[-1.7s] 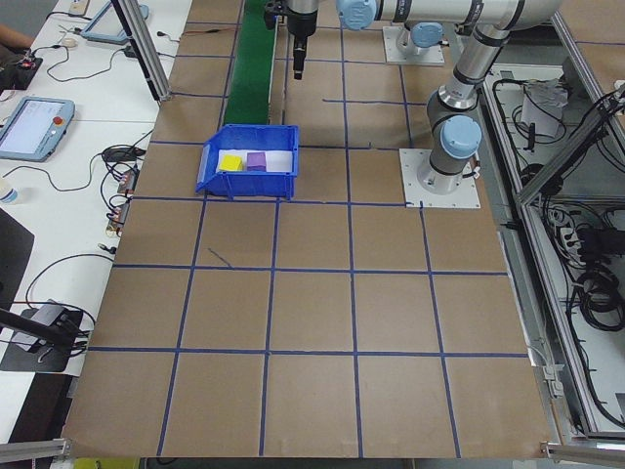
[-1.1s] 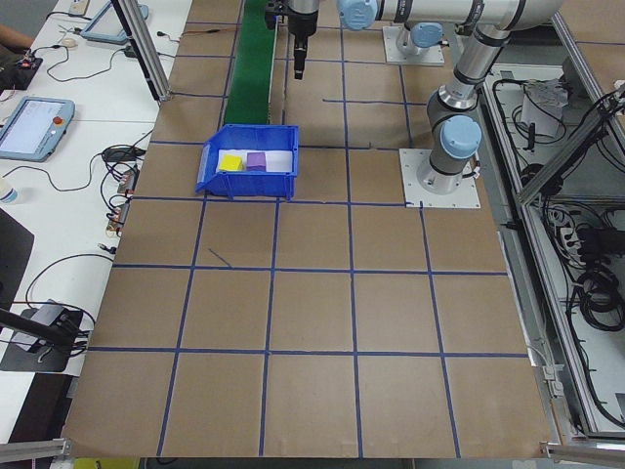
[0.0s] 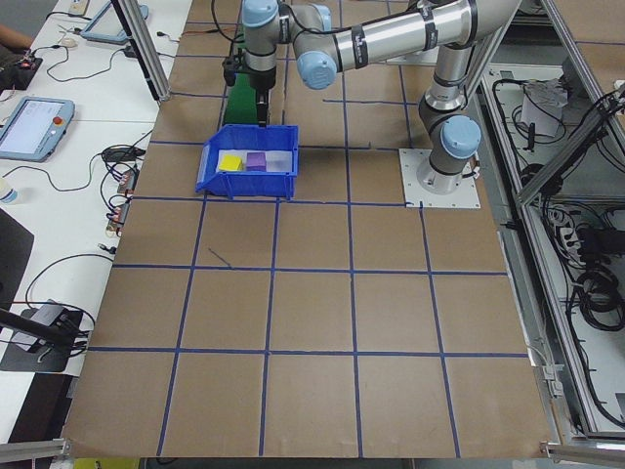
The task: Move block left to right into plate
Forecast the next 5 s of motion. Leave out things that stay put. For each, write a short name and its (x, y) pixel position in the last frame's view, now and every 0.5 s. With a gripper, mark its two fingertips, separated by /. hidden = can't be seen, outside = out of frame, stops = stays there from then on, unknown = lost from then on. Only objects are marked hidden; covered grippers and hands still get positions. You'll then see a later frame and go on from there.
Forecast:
purple block: (256, 162) (256, 162) (256, 162) (256, 162) (256, 162) (256, 162) (255, 162) (254, 161) (253, 142) (252, 115) (250, 94)
robot's left gripper: (262, 126)/(263, 105) (255, 162)/(256, 140) (257, 163)/(257, 141) (256, 165)/(256, 143) (253, 172)/(253, 150) (253, 174)/(253, 152) (251, 169)/(251, 159) (249, 166)/(249, 159) (249, 149)/(250, 143) (247, 109)/(248, 103) (241, 93)/(242, 87)

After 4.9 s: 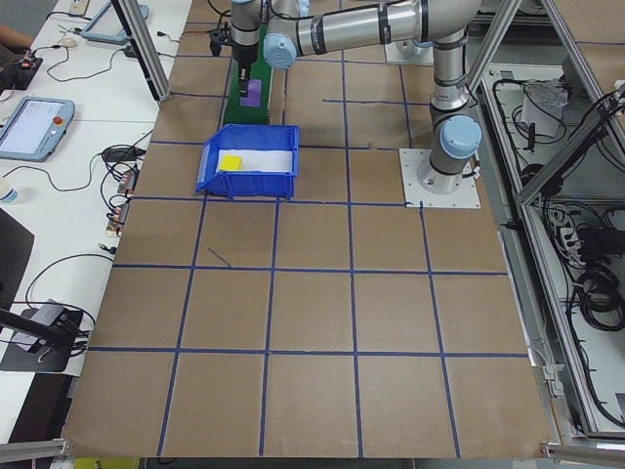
purple block: (251, 93) (248, 97) (246, 102) (246, 98) (246, 92) (247, 86) (248, 80) (249, 74) (249, 69) (250, 64) (251, 59)
yellow block: (230, 165) (230, 165) (230, 165) (230, 165) (230, 165) (230, 165) (230, 165) (230, 165) (231, 165) (231, 164) (233, 151)
robot's left gripper: (244, 93)/(244, 87) (236, 98)/(237, 92) (238, 106)/(241, 87) (241, 98)/(243, 79) (234, 107)/(237, 87) (226, 146)/(233, 126) (229, 162)/(238, 143) (228, 165)/(237, 146) (226, 167)/(235, 149) (228, 168)/(233, 157) (230, 166)/(233, 161)

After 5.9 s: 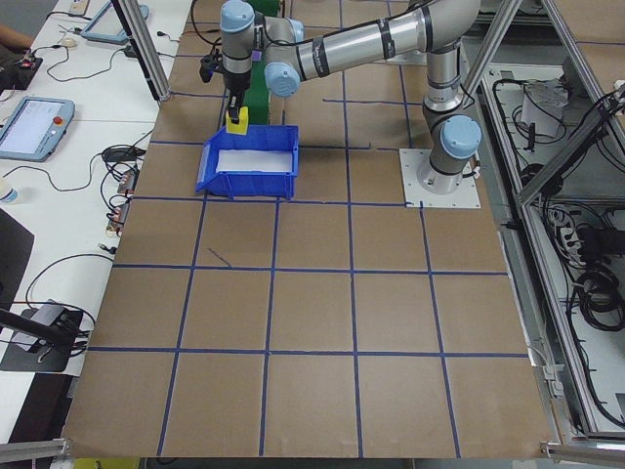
purple block: (252, 50) hidden hidden hidden hidden hidden (256, 21) (256, 18) (257, 14) (257, 11) (257, 7)
yellow block: (237, 120) (241, 111) (245, 101) (247, 100) (247, 100) (249, 94) (250, 88) (250, 83) (251, 77) (252, 72) (252, 66)
robot's left gripper: (236, 119)/(238, 114) (245, 91)/(246, 86) (246, 97)/(247, 91) (247, 104)/(249, 90) (246, 100)/(249, 85) (252, 95)/(254, 79) (271, 88)/(273, 72) (290, 75)/(291, 59) (290, 75)/(293, 58) stops
robot's right gripper: outside outside outside outside outside outside outside outside outside outside (256, 9)/(259, 5)

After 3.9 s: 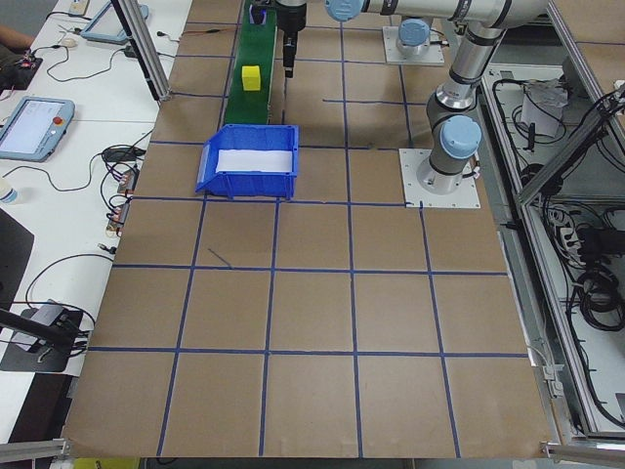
yellow block: (251, 78) (252, 73) (252, 67) (253, 62) (254, 56) (255, 51) (256, 46) (256, 42) (257, 37) (258, 32) (259, 28)
robot's right gripper: outside outside (257, 8)/(260, 3) (257, 12)/(258, 10) (260, 9)/(260, 9) outside outside outside outside outside outside

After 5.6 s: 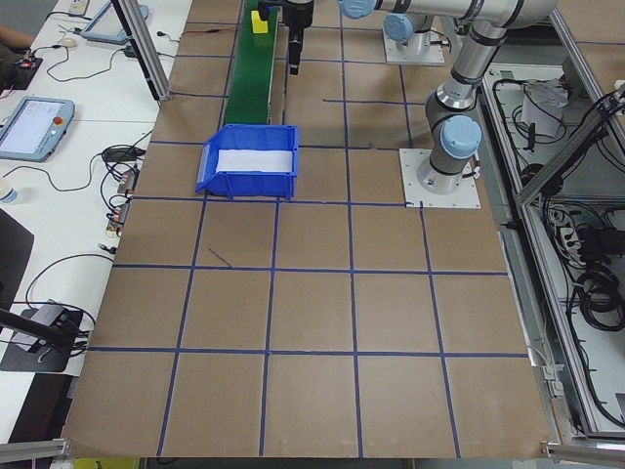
yellow block: (260, 21) (260, 17) (261, 13) (262, 8) (263, 4) hidden hidden hidden hidden hidden hidden
robot's right gripper: outside outside (257, 1)/outside (258, 14)/(258, 12) (264, 13)/(264, 12) outside outside outside outside outside outside

